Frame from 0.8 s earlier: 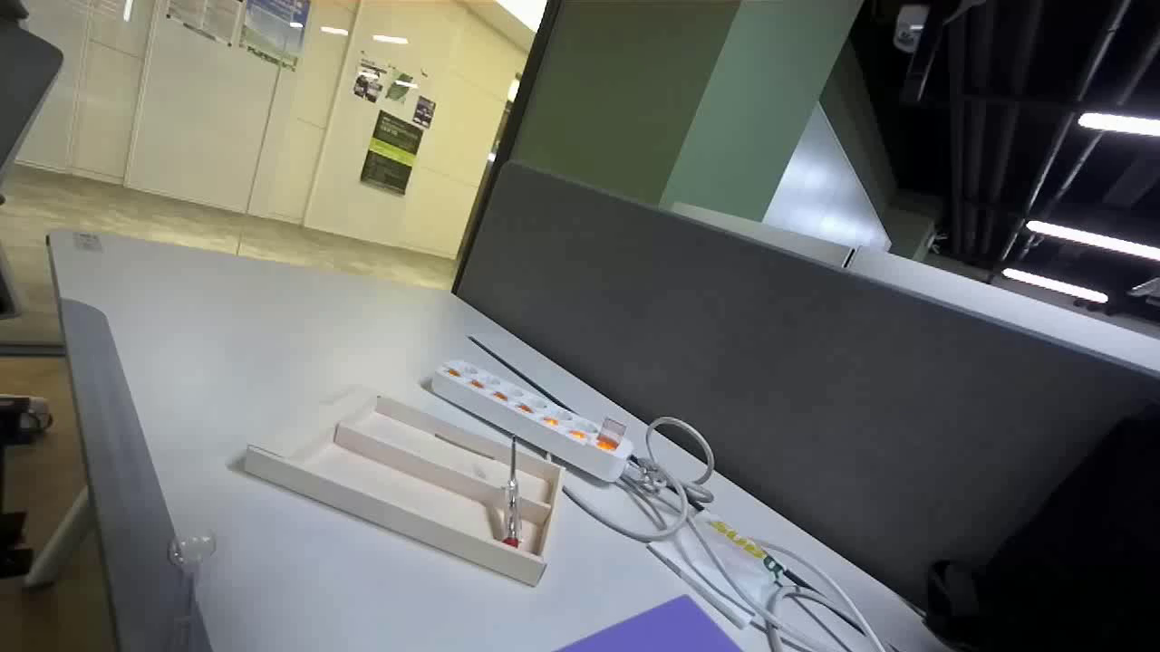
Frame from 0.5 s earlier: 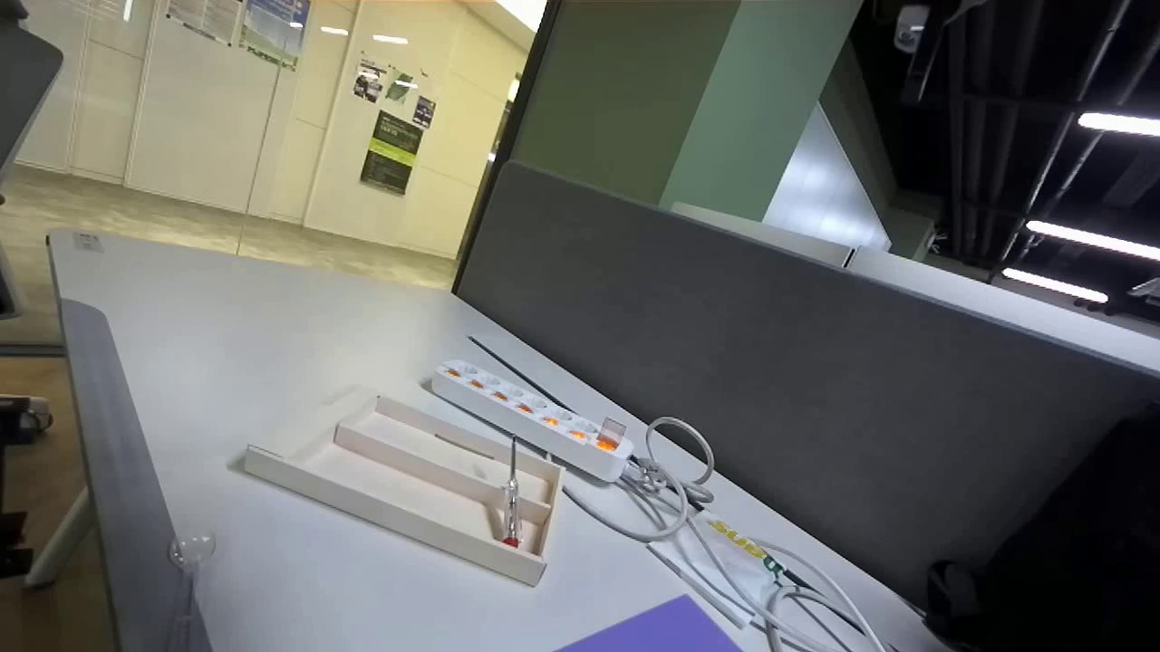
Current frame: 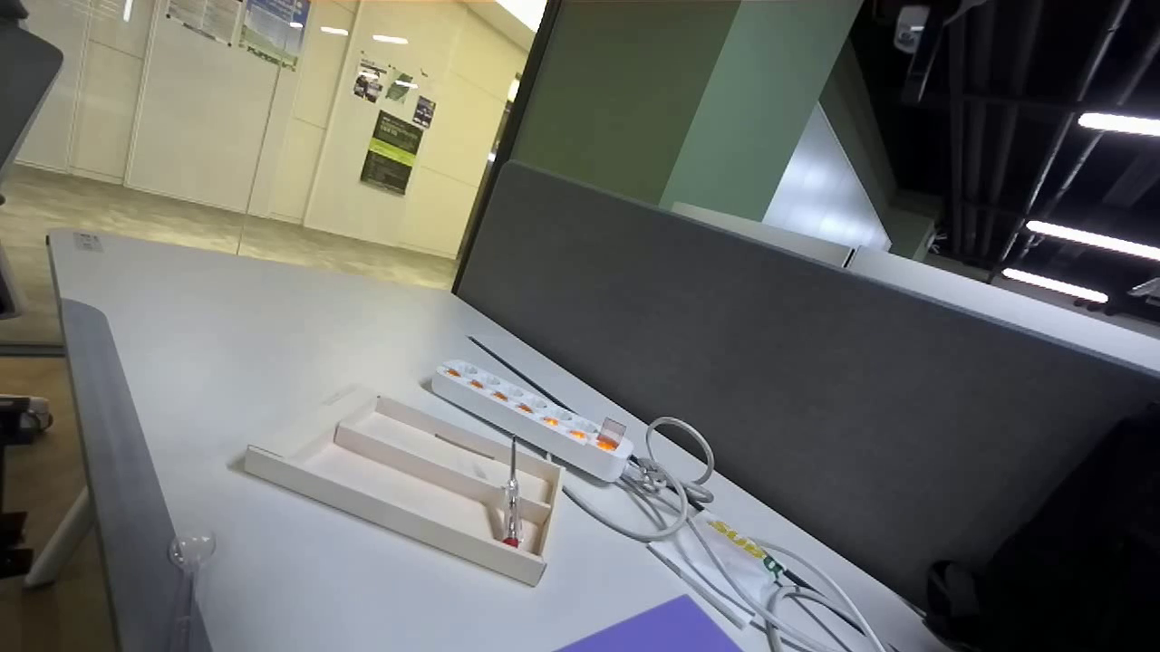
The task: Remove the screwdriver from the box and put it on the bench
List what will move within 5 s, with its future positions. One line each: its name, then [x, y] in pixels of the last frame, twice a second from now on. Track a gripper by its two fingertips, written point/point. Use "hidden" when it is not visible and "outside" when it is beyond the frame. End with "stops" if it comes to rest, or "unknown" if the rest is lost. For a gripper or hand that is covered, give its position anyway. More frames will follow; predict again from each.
black two-finger gripper: [908, 100]/[1153, 174] [796, 198]/[978, 252] [725, 252]/[872, 291] [657, 302]/[772, 327] [587, 351]/[681, 367] [515, 399]/[600, 411] [484, 435]/[565, 444] [479, 466]/[561, 473] [466, 496]/[553, 505] [458, 500]/[554, 515] [448, 507]/[538, 526]

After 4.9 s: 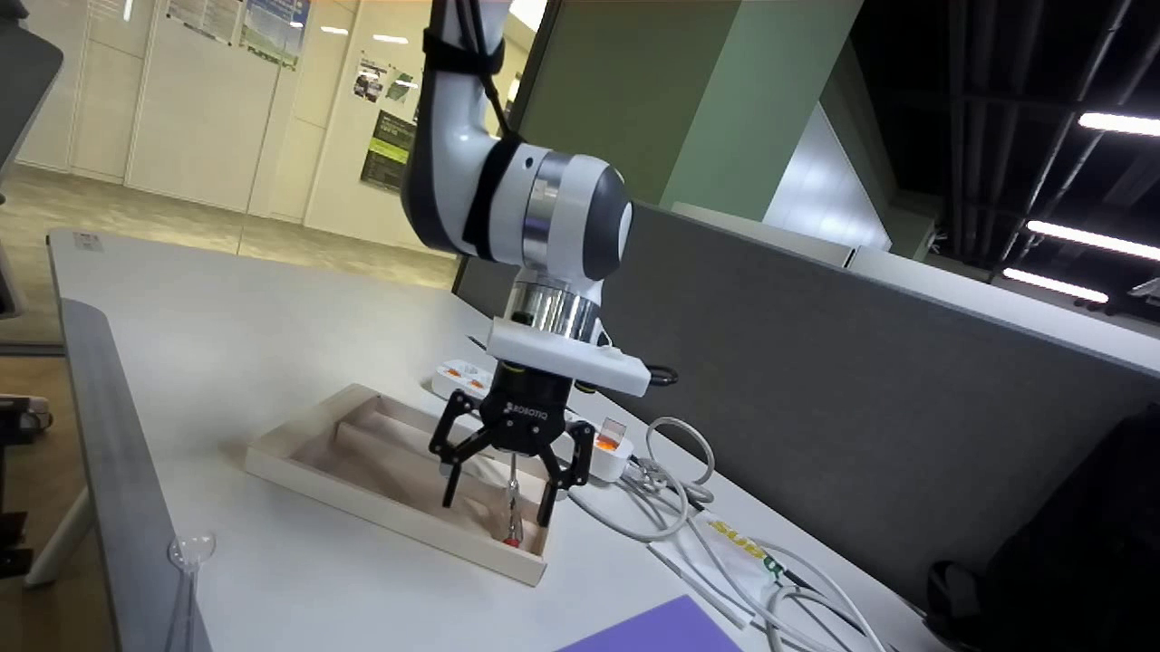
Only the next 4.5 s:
clear screwdriver with red cap: [513, 496] [508, 495] [575, 483] [648, 471] [705, 470] [663, 541] [634, 605] [641, 647] hidden hidden
black two-finger gripper: [446, 505]/[542, 525] [465, 517]/[515, 529] [544, 499]/[582, 508] [627, 478]/[657, 486] [694, 469]/[716, 477] [652, 540]/[675, 554] [620, 604]/[647, 619] [613, 649]/[652, 650] outside outside

